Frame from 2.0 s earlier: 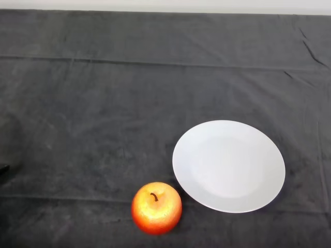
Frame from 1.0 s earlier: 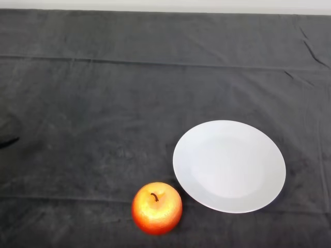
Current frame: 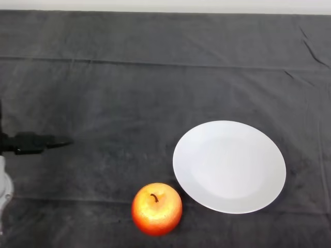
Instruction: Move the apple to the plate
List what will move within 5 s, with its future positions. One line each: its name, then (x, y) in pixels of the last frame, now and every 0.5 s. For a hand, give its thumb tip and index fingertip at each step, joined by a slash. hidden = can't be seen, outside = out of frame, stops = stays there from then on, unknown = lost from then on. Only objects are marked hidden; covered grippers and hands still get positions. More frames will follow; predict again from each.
red-yellow apple: (157, 209) (157, 209) (157, 209) (157, 209) (157, 209) (157, 210) (156, 208) (146, 205) (139, 203) (140, 194) (137, 172)
black robot hand: (72, 142)/(0, 37) (99, 150)/(26, 41) (125, 166)/(67, 56) (148, 181)/(101, 71) (175, 188)/(139, 66) (190, 208)/(168, 82) (193, 226)/(181, 103) (180, 242)/(184, 120) (163, 244)/(174, 128) (169, 221)/(182, 183) (169, 198)/(176, 165)

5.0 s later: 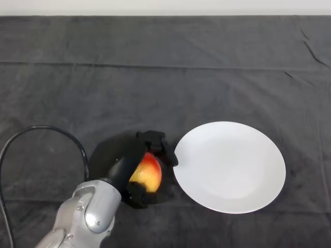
red-yellow apple: (137, 172) (145, 142) (168, 136) (190, 139) (209, 148) (213, 162) (220, 162) (240, 146) (231, 136) (227, 136) (228, 136)
black robot hand: (169, 198)/(176, 165) (178, 166)/(184, 130) (201, 159)/(207, 123) (222, 163)/(230, 128) (239, 173)/(249, 138) (241, 188)/(252, 154) (246, 197)/(260, 121) (239, 203)/(243, 91) (223, 163)/(213, 50) (179, 116)/(136, 0) (124, 102)/(50, 0)

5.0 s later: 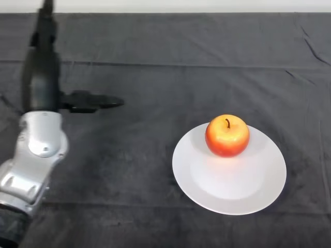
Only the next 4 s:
black robot hand: (124, 102)/(50, 0) (68, 107)/(0, 5) (9, 101)/(0, 16) outside outside outside outside outside outside

